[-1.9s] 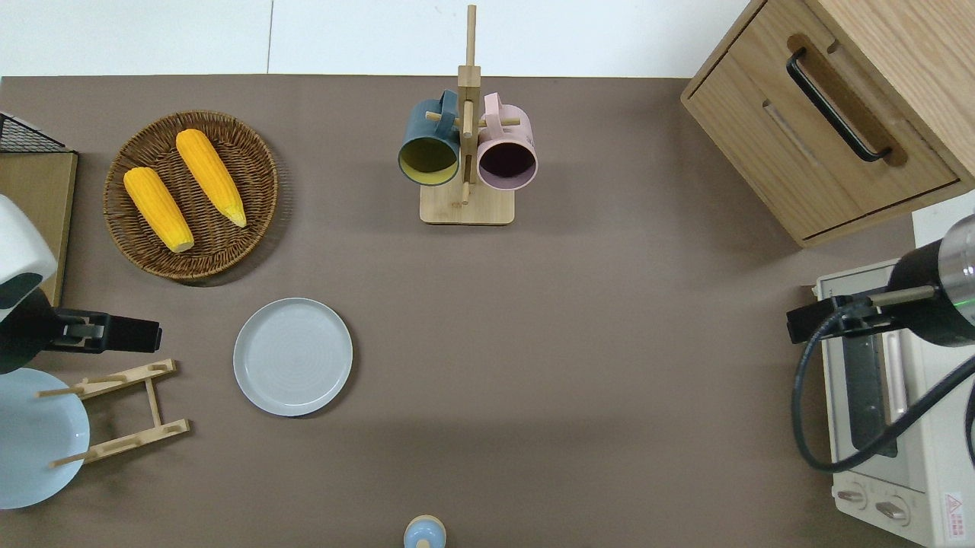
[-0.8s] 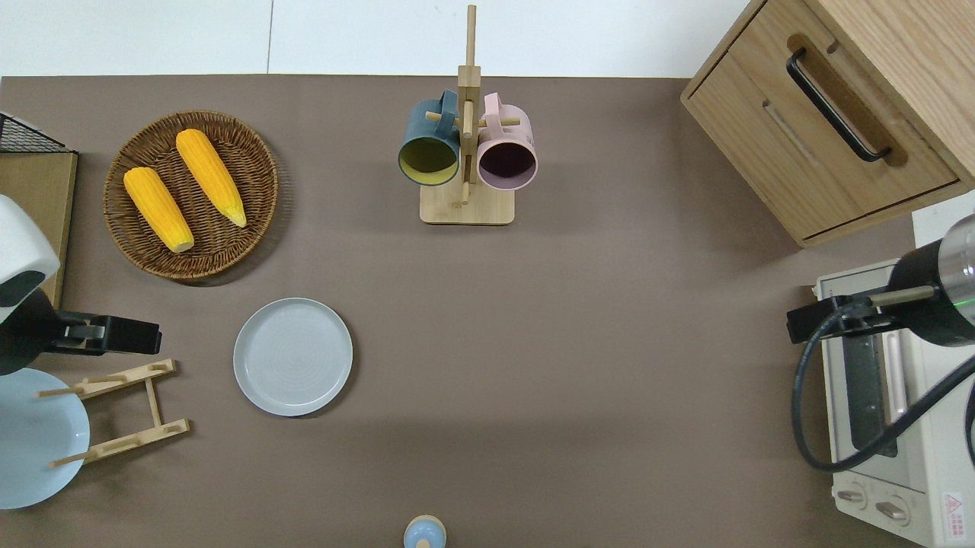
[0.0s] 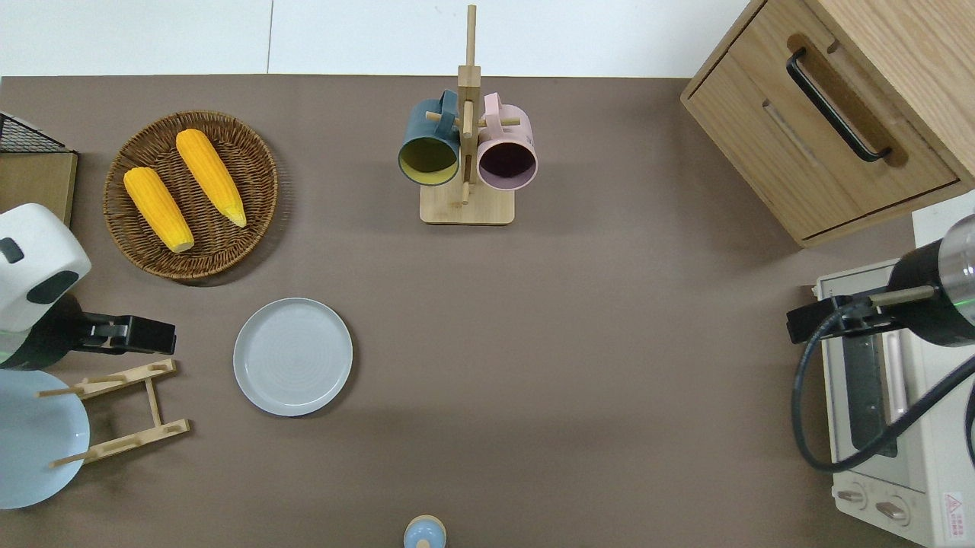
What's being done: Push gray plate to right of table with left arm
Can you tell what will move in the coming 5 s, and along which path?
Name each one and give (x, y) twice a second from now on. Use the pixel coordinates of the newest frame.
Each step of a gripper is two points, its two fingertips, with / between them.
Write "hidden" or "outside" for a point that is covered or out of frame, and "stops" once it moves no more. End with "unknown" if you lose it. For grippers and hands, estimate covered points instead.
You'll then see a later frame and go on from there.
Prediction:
robot's left gripper: (171, 345)/(91, 344) (187, 339)/(113, 340) (206, 342)/(138, 343) (224, 352)/(161, 354) (236, 357)/(176, 359) (250, 356)/(194, 359) (259, 356)/(205, 359) (251, 359)/(224, 360) (242, 358)/(241, 358) (242, 358)/(241, 358) (251, 358)/(251, 358)

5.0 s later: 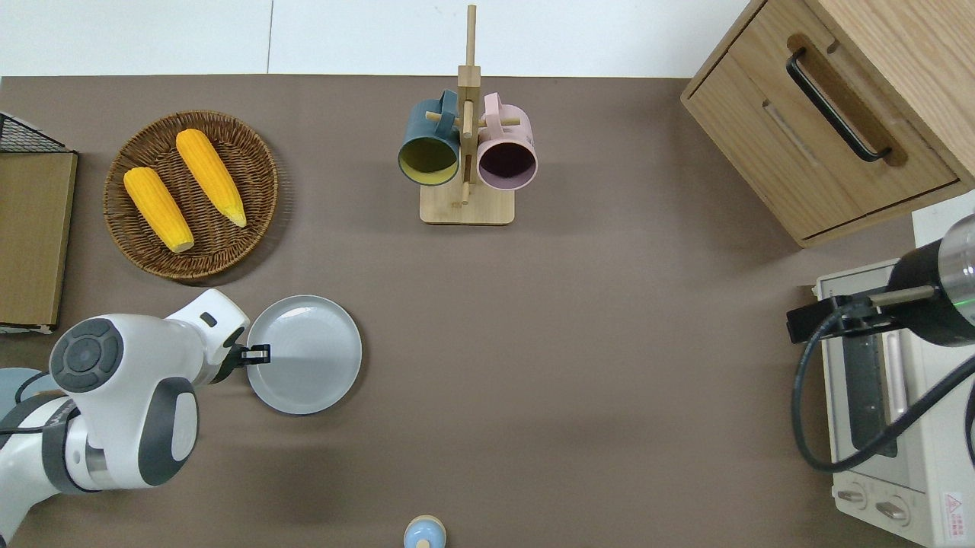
gray plate: (303, 355) (350, 355) (402, 362) (451, 365) (492, 359) (532, 353) (562, 346) (568, 346) stops
robot's left gripper: (251, 358)/(251, 358) (299, 361)/(299, 361) (351, 373)/(351, 373) (402, 380)/(401, 380) (443, 378)/(443, 378) (484, 373)/(484, 373) (513, 367)/(512, 367) (519, 366)/(514, 368) (536, 362)/(495, 380) (534, 362)/(485, 383) (487, 357)/(430, 373)

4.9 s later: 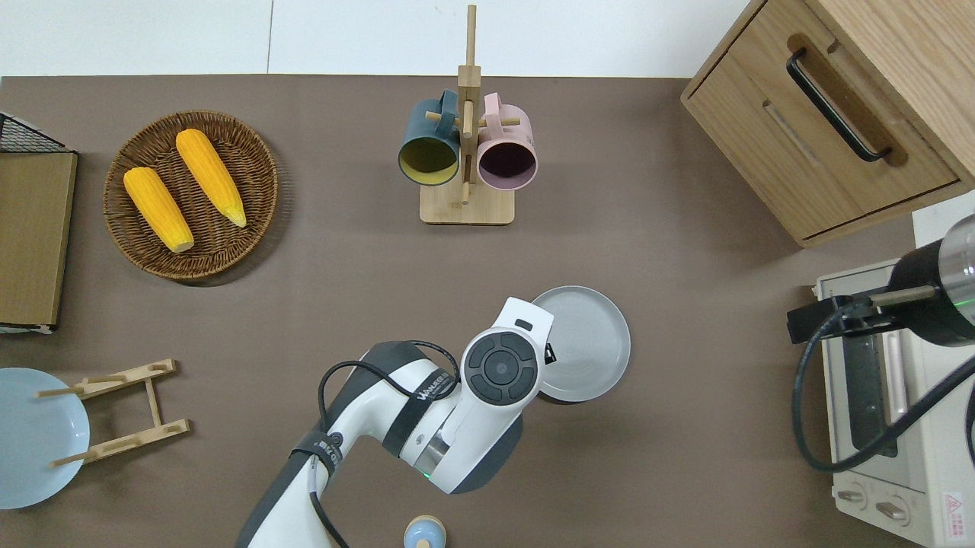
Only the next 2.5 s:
robot's left gripper: (499, 357)/(443, 374) (420, 368)/(355, 377) (331, 372)/(259, 374) (240, 351)/(162, 345) (145, 330)/(63, 325) (109, 326)/(27, 318)

